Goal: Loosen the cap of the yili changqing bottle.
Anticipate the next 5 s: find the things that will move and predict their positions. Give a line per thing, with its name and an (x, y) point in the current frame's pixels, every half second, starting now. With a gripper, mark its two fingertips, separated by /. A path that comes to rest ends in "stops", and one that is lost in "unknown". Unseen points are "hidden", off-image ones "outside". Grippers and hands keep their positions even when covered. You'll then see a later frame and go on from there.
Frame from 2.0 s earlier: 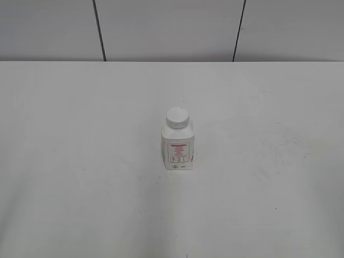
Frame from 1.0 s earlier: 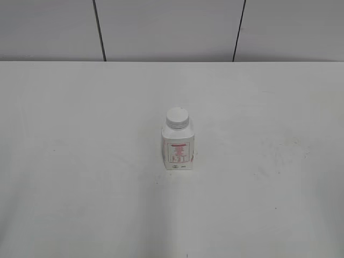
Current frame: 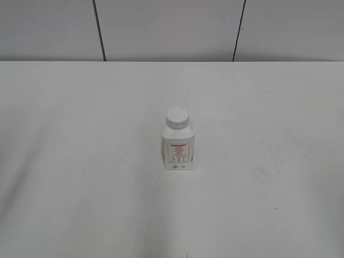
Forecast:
robot's left gripper: outside outside (67, 117)/(85, 136) (117, 114)/(123, 140) (144, 126)/(145, 149) (162, 136)/(162, 158) (177, 143)/(178, 164) (184, 142)/(185, 162) (190, 142)/(192, 163) (190, 142)/(192, 158) (190, 139)/(193, 154)

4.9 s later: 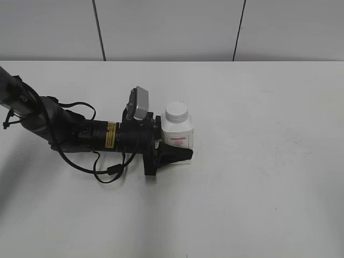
robot's right gripper: outside outside outside outside outside outside (333, 49)/outside (310, 42)/(337, 47) (224, 70)/(249, 76) (181, 89)/(206, 94) (168, 91)/(193, 97)

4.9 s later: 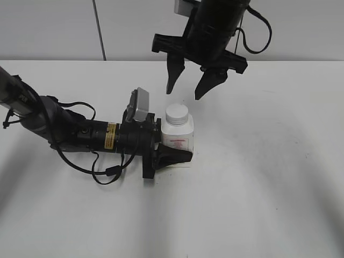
robot's right gripper: (169, 91)/(194, 97) (168, 99)/(193, 103) (162, 111)/(187, 114) (162, 113)/(187, 115) (163, 115)/(187, 116) (165, 116)/(185, 115) (171, 122)/(179, 110) (180, 123)/(176, 108) (181, 119)/(175, 104) (182, 119)/(173, 104) (183, 117)/(171, 103)

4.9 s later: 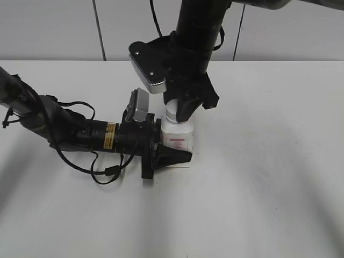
white bottle cap: (177, 110) (183, 102) (190, 94) (204, 86) (250, 84) (289, 119) (298, 130) (302, 138) (299, 140) stops
robot's left gripper: (190, 145)/(191, 159) (190, 145)/(191, 160) (190, 147)/(191, 161) (190, 147)/(191, 161) (190, 146)/(191, 161) (190, 146)/(191, 161) (190, 146)/(191, 161) (190, 146)/(191, 161) (190, 146)/(191, 164) (192, 132)/(193, 155) (195, 107)/(195, 130)
robot's right gripper: (183, 117)/(171, 103) (182, 115)/(172, 101) (178, 106)/(172, 90) (200, 91)/(209, 80) (238, 90)/(252, 86) (283, 127)/(300, 127) (294, 140)/(312, 139) (290, 139)/(312, 138) (280, 128)/(306, 129) (281, 126)/(306, 127) (282, 128)/(308, 130)

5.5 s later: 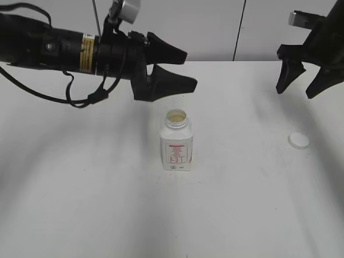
robot's left gripper: (187, 62)/(193, 82) (100, 18)/(125, 32) (61, 50)/(91, 52) (34, 61)/(67, 60) (2, 86)/(37, 86) outside/(14, 82) outside outside stops
robot's right gripper: (280, 91)/(306, 95) (278, 69)/(304, 74) (285, 55)/(312, 60) (287, 53)/(314, 58) (316, 62)/outside outside outside outside stops

